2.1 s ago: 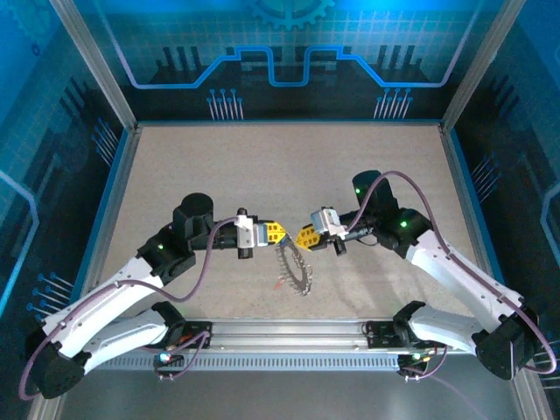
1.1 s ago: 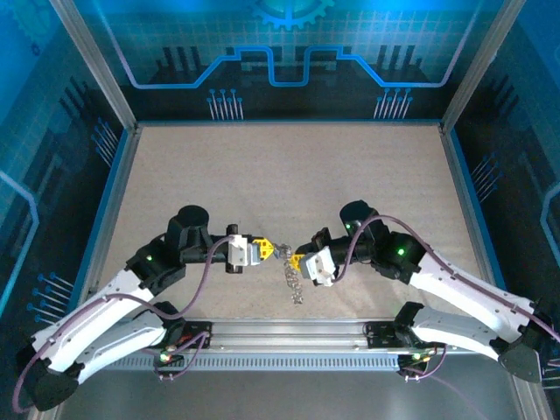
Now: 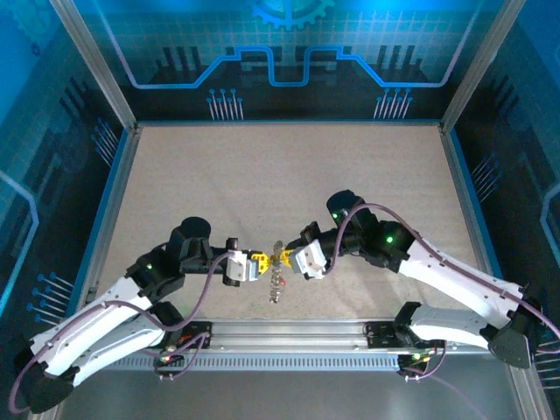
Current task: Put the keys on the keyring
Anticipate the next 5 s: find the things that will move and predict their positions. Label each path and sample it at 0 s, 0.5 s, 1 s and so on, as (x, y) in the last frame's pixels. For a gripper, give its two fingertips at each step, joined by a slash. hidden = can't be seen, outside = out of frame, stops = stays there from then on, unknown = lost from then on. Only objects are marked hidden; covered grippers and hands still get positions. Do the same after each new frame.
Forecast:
large metal keyring holder: (277, 272) (282, 274) (287, 271) (285, 278) (277, 282) (273, 283) (275, 282) (274, 276) (274, 271) (271, 264) (269, 262)
key with red tag: (282, 282) (284, 282) (286, 280) (280, 285) (280, 284) (272, 286) (267, 288) (270, 283) (273, 278) (278, 268) (271, 269)
robot's left gripper: (270, 263)/(270, 264) (262, 255)/(262, 255) (258, 254)/(258, 255) (264, 259)/(264, 260) (268, 263)/(268, 264) (268, 266)/(268, 266) (268, 268)/(268, 269) (266, 267)/(266, 267) (267, 262)/(267, 263) (265, 244)/(267, 262) (252, 237)/(257, 253)
robot's right gripper: (282, 259)/(282, 259) (286, 260)/(286, 260) (293, 254)/(293, 254) (288, 265)/(288, 265) (277, 270)/(277, 269) (276, 270)/(276, 269) (276, 267)/(276, 267) (276, 261)/(276, 261) (274, 258)/(274, 258) (270, 249)/(270, 249) (271, 247)/(271, 247)

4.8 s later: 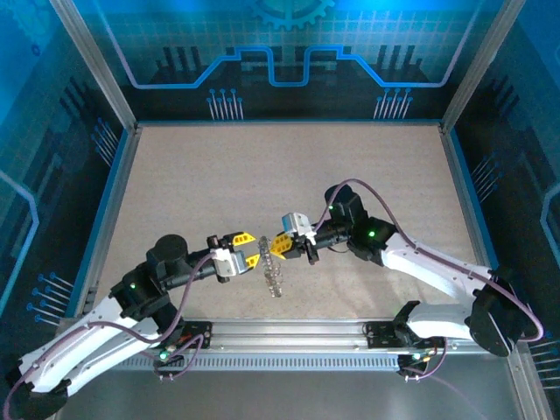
large metal keyring holder: (270, 267) (268, 255) (270, 253) (273, 257) (269, 257) (264, 257) (265, 260) (265, 262) (266, 261) (267, 256) (268, 251)
key with red tag: (273, 272) (269, 263) (271, 262) (281, 269) (273, 268) (266, 267) (267, 270) (269, 271) (266, 270) (268, 265) (275, 261)
robot's left gripper: (255, 240)/(259, 254) (251, 228)/(259, 246) (260, 228)/(264, 240) (264, 232)/(268, 243) (267, 239)/(267, 240) (263, 241)/(263, 242) (262, 243)/(262, 243) (262, 245)/(262, 245) (261, 244)/(261, 245) (255, 233)/(258, 242) (260, 231)/(263, 240)
robot's right gripper: (272, 250)/(272, 250) (270, 242)/(270, 242) (268, 237)/(268, 237) (272, 239)/(272, 239) (273, 239)/(273, 238) (278, 246)/(275, 233) (271, 249)/(269, 237) (267, 248)/(266, 238) (265, 244)/(265, 244) (266, 241)/(266, 240) (266, 233)/(266, 233)

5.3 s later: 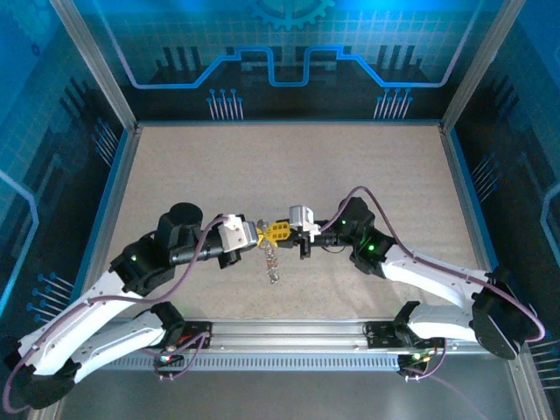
large metal keyring holder: (269, 251) (265, 253) (266, 251) (263, 250) (261, 248) (264, 243) (260, 243) (261, 247) stops
key with red tag: (271, 262) (268, 262) (271, 259) (274, 261) (272, 260) (267, 256) (262, 254) (265, 258) (267, 262) stops
robot's left gripper: (262, 235)/(262, 235) (259, 235)/(259, 235) (257, 228)/(259, 239) (257, 225)/(259, 233) (258, 224)/(261, 234) (253, 221)/(258, 236) (259, 229)/(259, 229) (257, 232)/(257, 232) (251, 234)/(251, 235) (249, 231)/(250, 234) (254, 227)/(255, 231)

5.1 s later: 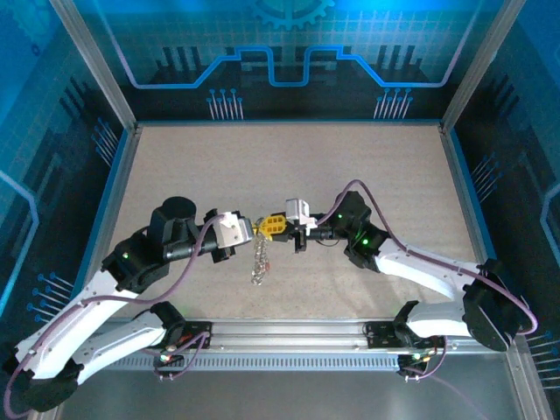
large metal keyring holder: (261, 251) (263, 247) (264, 247) (264, 245) (264, 246) (267, 244) (272, 238) (258, 242) (263, 247) stops
key with red tag: (266, 265) (264, 259) (265, 260) (265, 259) (265, 258) (271, 254) (285, 244) (267, 259) (283, 253) (279, 257) (277, 255)
robot's left gripper: (255, 227)/(256, 230) (254, 226)/(257, 234) (252, 223)/(255, 234) (257, 227)/(258, 229) (257, 229)/(257, 229) (259, 230)/(259, 231) (258, 227)/(259, 231) (241, 229)/(245, 238) (233, 219)/(236, 226) (255, 221)/(257, 228) (256, 222)/(259, 234)

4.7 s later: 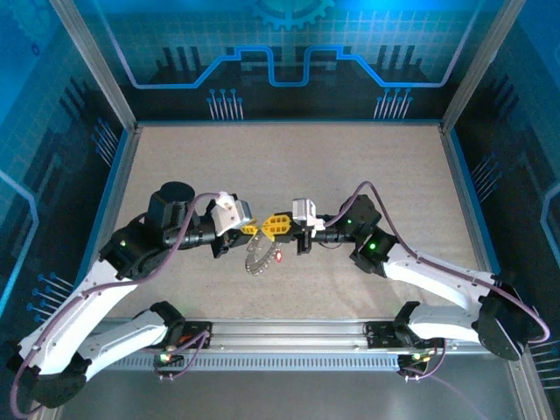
key with blue tag: hidden hidden hidden (255, 241) (257, 242) (259, 242) (262, 241) stops
key with red tag: (277, 255) (277, 254) (276, 253) (266, 255) (257, 255) (261, 255) (267, 255) (272, 253) stops
robot's left gripper: (256, 222)/(259, 229) (257, 224)/(259, 233) (259, 230)/(259, 230) (254, 234)/(254, 234) (255, 234)/(255, 234) (258, 233)/(258, 234) (258, 233)/(258, 235) (254, 224)/(258, 237) (261, 218)/(263, 223) (264, 220)/(265, 225) (263, 226)/(263, 227)
robot's right gripper: (263, 227)/(263, 227) (264, 228)/(264, 228) (264, 229)/(264, 229) (272, 233)/(271, 225) (268, 237)/(267, 226) (266, 239)/(265, 229) (263, 234)/(263, 234) (267, 228)/(267, 228) (268, 222)/(268, 221) (268, 221)/(268, 221) (269, 228)/(270, 222)

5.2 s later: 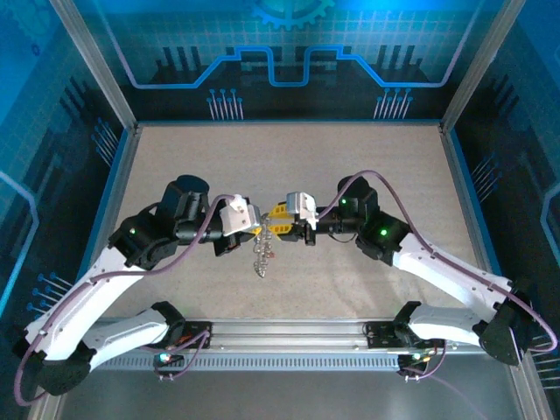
large metal keyring holder: (263, 246) (262, 246) (260, 249) (263, 249) (268, 240) (272, 243) (272, 244) (270, 243) (271, 240) stops
key with red tag: (270, 255) (264, 255) (263, 257) (270, 254) (282, 244) (285, 248) (275, 251) (277, 249) (280, 245) stops
robot's left gripper: (260, 228)/(260, 228) (257, 228)/(257, 228) (258, 231)/(258, 232) (257, 233)/(257, 235) (257, 234)/(258, 242) (257, 215)/(260, 227) (258, 215)/(262, 229) (262, 219)/(265, 226) (263, 222)/(263, 222) (264, 221)/(265, 222) (256, 221)/(256, 222)
robot's right gripper: (269, 228)/(270, 217) (264, 237)/(264, 226) (262, 236)/(262, 229) (261, 233)/(261, 233) (268, 226)/(268, 226) (268, 226)/(268, 226) (269, 223)/(269, 223) (270, 222)/(270, 222) (270, 214)/(270, 214) (265, 212)/(265, 212) (267, 218)/(267, 218)

